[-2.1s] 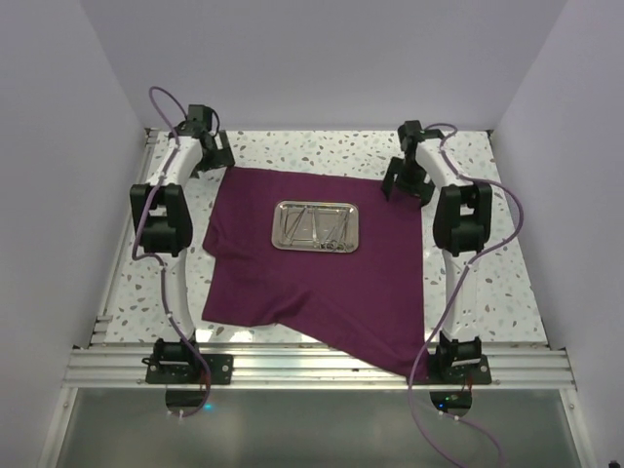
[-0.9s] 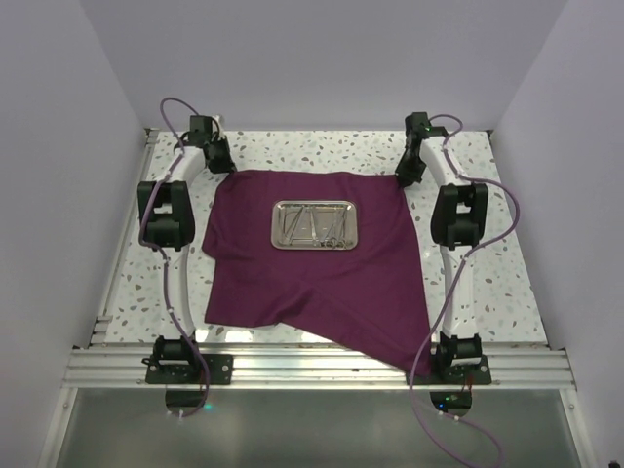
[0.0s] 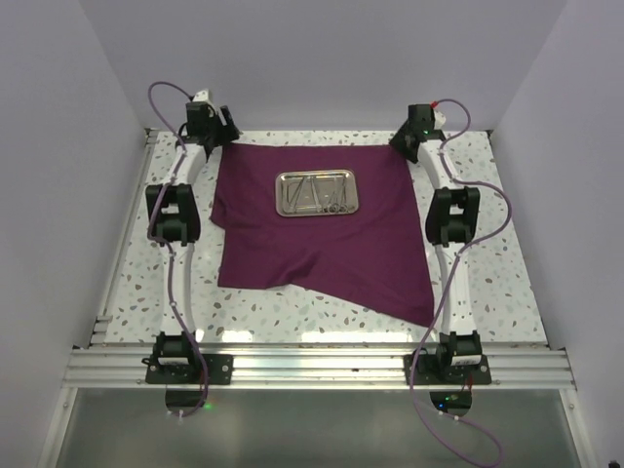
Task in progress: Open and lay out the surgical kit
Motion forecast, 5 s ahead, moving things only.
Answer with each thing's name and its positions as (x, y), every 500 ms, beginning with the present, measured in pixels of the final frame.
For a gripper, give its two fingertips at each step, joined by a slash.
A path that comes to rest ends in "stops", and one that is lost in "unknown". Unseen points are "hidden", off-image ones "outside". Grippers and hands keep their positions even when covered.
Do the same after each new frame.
purple cloth: (323, 224) (323, 224) (323, 224) (323, 224) (323, 224) (322, 226) (316, 235) stops
robot's left gripper: (218, 139)/(236, 133) (165, 130)/(196, 118) (213, 293)/(239, 276) (212, 299)/(237, 280) (218, 290)/(235, 276) (227, 277)/(227, 277) (194, 274)/(206, 267) (193, 269)/(227, 251) (233, 203)/(262, 195) (229, 235)/(258, 228) (227, 241)/(256, 233)
robot's right gripper: (396, 147)/(408, 157) (424, 143)/(448, 164) (389, 207)/(419, 224) (396, 220)/(428, 236) (396, 221)/(429, 236) (396, 224)/(429, 238) (394, 222)/(427, 236) (389, 221)/(421, 233) (345, 172)/(360, 175) (333, 175)/(346, 177) (328, 186)/(340, 187)

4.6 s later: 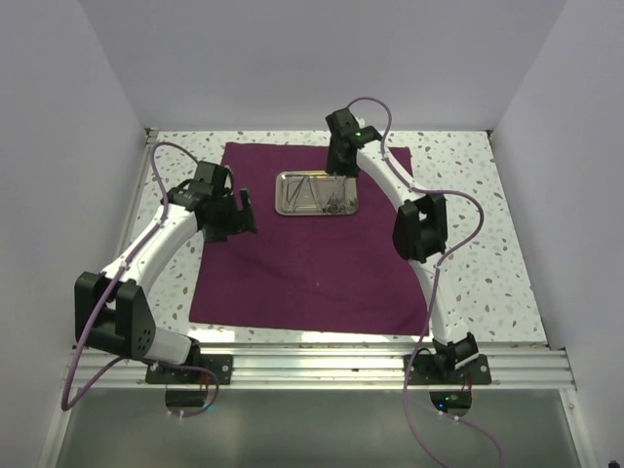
steel scissors: (334, 197) (334, 197) (333, 197) (331, 189) (333, 168) (367, 247) (371, 283) stops
ring-handled forceps: (344, 195) (344, 195) (344, 195) (344, 195) (344, 195) (344, 195) (344, 195) (344, 195) (344, 195) (345, 196) (328, 191)
robot's left gripper: (228, 238)/(256, 231) (227, 241)/(255, 234) (220, 239)/(249, 233) (217, 238)/(245, 232) (218, 229)/(246, 223) (234, 210)/(260, 203) (292, 178)/(316, 174) (338, 181)/(357, 179) (336, 179)/(352, 178) (345, 185)/(354, 187) (340, 186)/(340, 186)
robot's right gripper: (333, 174)/(346, 176) (326, 184)/(338, 185) (331, 184)/(335, 184) (334, 182)/(337, 183) (336, 150)/(338, 150) (373, 232)/(374, 232) (374, 277)/(374, 277) (364, 259)/(389, 262) (371, 260)/(397, 261) (374, 259)/(400, 261) (377, 259)/(402, 261)

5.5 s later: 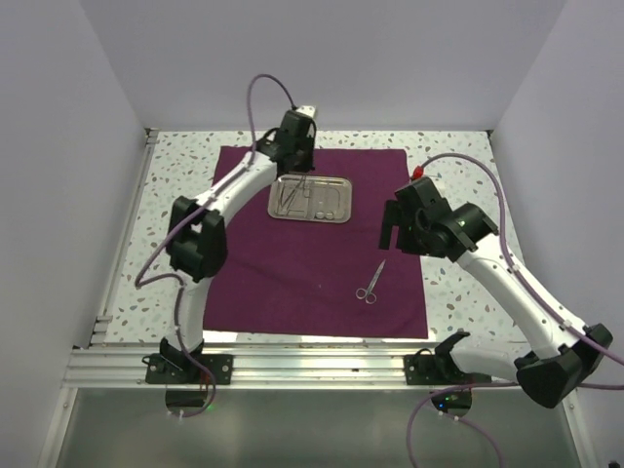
ring-handled forceps: (303, 181) (324, 239) (364, 271) (364, 274) (363, 277) stops
flat steel tweezers: (306, 198) hidden (306, 198) (306, 198) (306, 198) (306, 198) (303, 198) (301, 194) (288, 236) (294, 277) (294, 283)
robot's left gripper: (311, 166)/(311, 166) (333, 225)/(333, 225) (374, 255)/(374, 255) (362, 231)/(380, 232) (304, 165)/(319, 165) (303, 185)/(315, 186) (305, 185)/(306, 185) (304, 178)/(304, 178) (290, 209)/(290, 209) (296, 262)/(296, 262) (282, 264)/(309, 261)
robot's right gripper: (384, 242)/(420, 248) (396, 252)/(434, 257) (405, 268)/(444, 272) (404, 268)/(443, 272) (396, 264)/(434, 269) (388, 256)/(425, 261) (387, 256)/(424, 261) (385, 254)/(423, 259) (381, 252)/(418, 256) (383, 260)/(419, 263) (385, 266)/(422, 269)

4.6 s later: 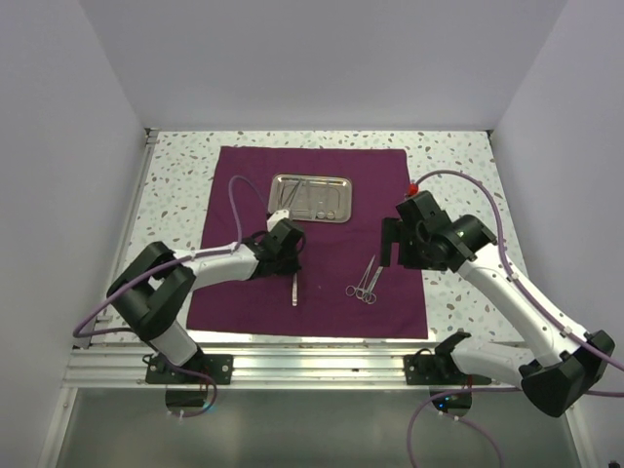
thin steel tweezers: (292, 196) (292, 196) (292, 196) (292, 196) (290, 196) (288, 197) (285, 195) (284, 232) (287, 287) stops
robot's left gripper: (295, 266)/(296, 266) (281, 249)/(310, 246) (281, 170)/(298, 171) (288, 174)/(301, 175) (290, 181)/(300, 182) (291, 183)/(296, 184) (291, 183)/(291, 183) (281, 192)/(281, 192) (288, 266)/(293, 266) (295, 216)/(311, 215) (276, 180)/(289, 181)
robot's right gripper: (384, 261)/(420, 264) (386, 266)/(422, 268) (386, 261)/(422, 265) (386, 258)/(423, 262) (385, 258)/(422, 262) (386, 259)/(423, 263) (386, 258)/(423, 262) (389, 263)/(426, 266) (391, 273)/(428, 274) (391, 274)/(428, 276) (385, 265)/(422, 268)

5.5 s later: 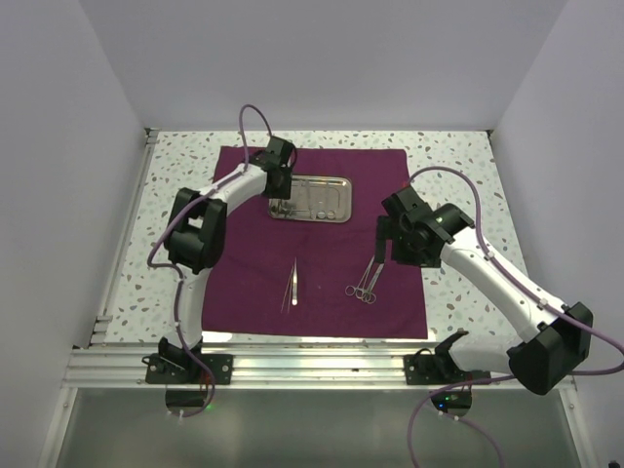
flat steel tweezers: (279, 196) (278, 197) (280, 210) (292, 253) (298, 281) stops
robot's left gripper: (274, 196)/(284, 197) (279, 198)/(280, 198) (273, 200)/(273, 200) (290, 269)/(290, 269) (292, 262)/(310, 260) (282, 191)/(296, 191) (286, 200)/(296, 202) (286, 209)/(294, 210) (287, 210)/(291, 211) stops

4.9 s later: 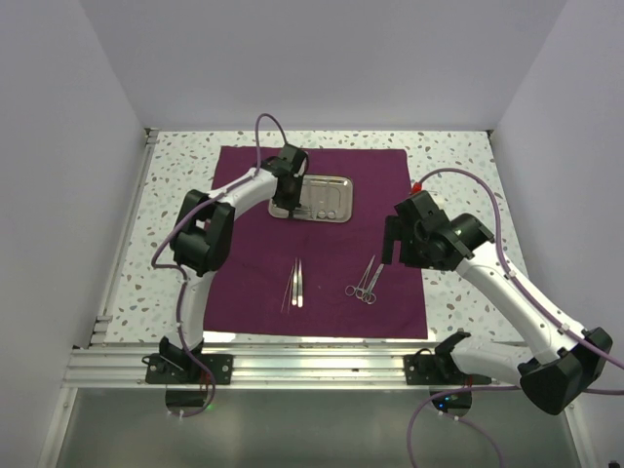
steel scalpel handle: (297, 210) (277, 186) (261, 232) (252, 278) (251, 286) stops
robot's left gripper: (291, 210)/(291, 210) (270, 204)/(270, 204) (250, 293)/(250, 293) (256, 254)/(277, 255) (299, 212)/(311, 214) (299, 209)/(309, 210) (308, 198)/(318, 199) (310, 209)/(318, 210) (311, 211)/(314, 211) (311, 207)/(312, 207) (307, 195)/(310, 195)

